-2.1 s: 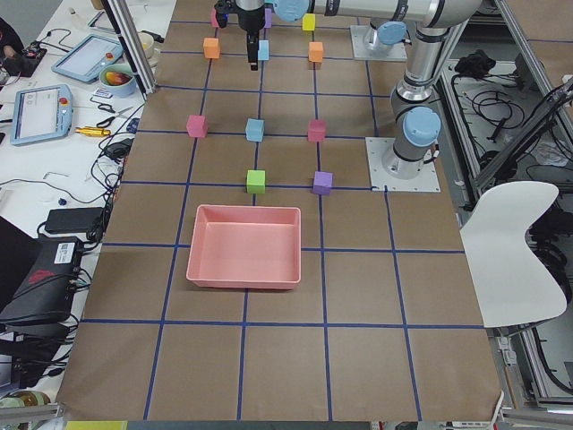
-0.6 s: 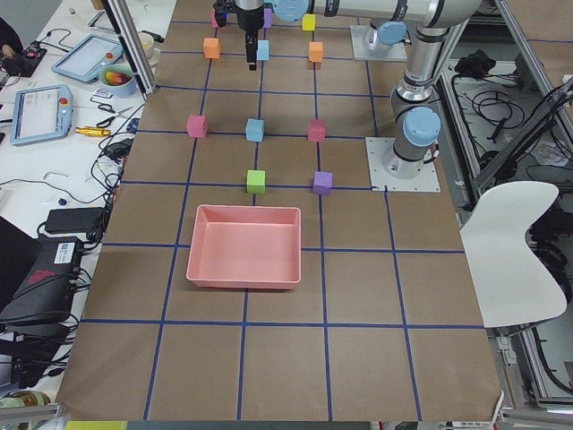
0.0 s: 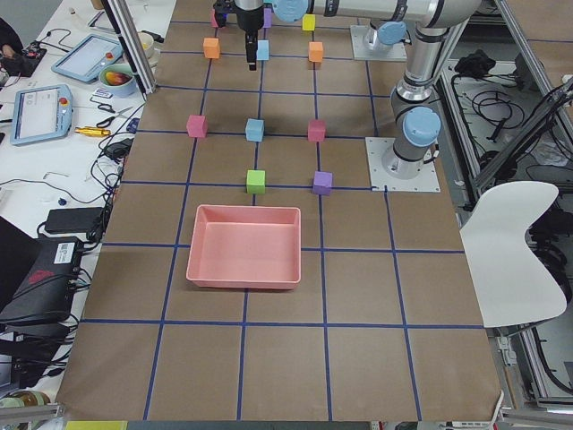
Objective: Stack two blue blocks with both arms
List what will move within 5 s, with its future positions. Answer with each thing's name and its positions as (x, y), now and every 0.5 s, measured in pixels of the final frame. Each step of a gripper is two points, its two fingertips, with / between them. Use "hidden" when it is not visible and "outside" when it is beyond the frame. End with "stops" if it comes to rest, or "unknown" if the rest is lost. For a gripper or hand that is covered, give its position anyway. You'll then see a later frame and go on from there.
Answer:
light blue block: (254, 130) (254, 130) (254, 130) (254, 130) (254, 130) (254, 130) (254, 130) (252, 130) (250, 126) (249, 120) (249, 114)
robot's left gripper: (253, 72)/(254, 53) (253, 72)/(254, 53) (254, 72)/(254, 54) (255, 80)/(256, 62) (252, 111)/(254, 94) (258, 134)/(259, 117) (257, 138)/(258, 125) (255, 136)/(256, 127) (250, 133)/(251, 124) (251, 126)/(252, 117) (253, 119)/(254, 110)
robot's right gripper: (258, 19)/(261, 7) (258, 35)/(261, 23) (260, 49)/(263, 38) (263, 56)/(266, 45) (261, 59)/(263, 48) (261, 59)/(262, 52) (261, 57)/(263, 51) (279, 78)/(281, 71) (297, 90)/(299, 82) (304, 90)/(306, 83) (303, 94)/(303, 86)

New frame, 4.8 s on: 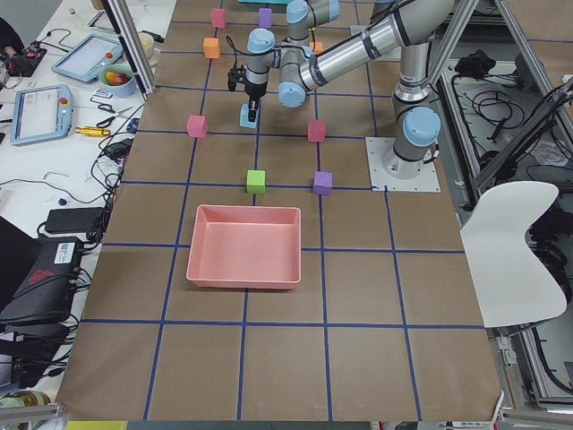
light blue block: (248, 116) (252, 111) (257, 106) (264, 98) (275, 88) (286, 77) (293, 71) (297, 72) (301, 75) stops
robot's left gripper: (252, 121)/(253, 112) (256, 116)/(257, 107) (261, 111)/(262, 102) (266, 107)/(267, 98) (278, 97)/(278, 88) (290, 83)/(290, 75) (297, 76)/(297, 68) (300, 77)/(299, 68) (305, 81)/(304, 73) (307, 83)/(305, 73) (303, 78)/(301, 62)
robot's right gripper: (303, 93)/(304, 85) (302, 95)/(302, 87) (302, 97)/(302, 89) (298, 92)/(298, 80) (285, 65)/(286, 52) (264, 31)/(265, 19) (265, 20)/(266, 9) (269, 10)/outside (268, 4)/outside stops

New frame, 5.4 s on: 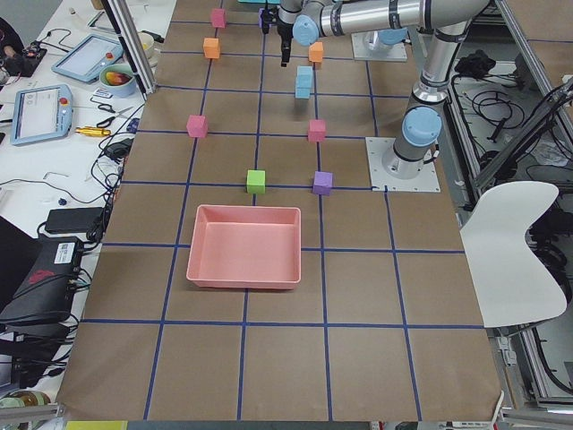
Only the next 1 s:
robot's left gripper: (283, 68)/(283, 51) (256, 72)/(258, 52) (255, 77)/(256, 57)

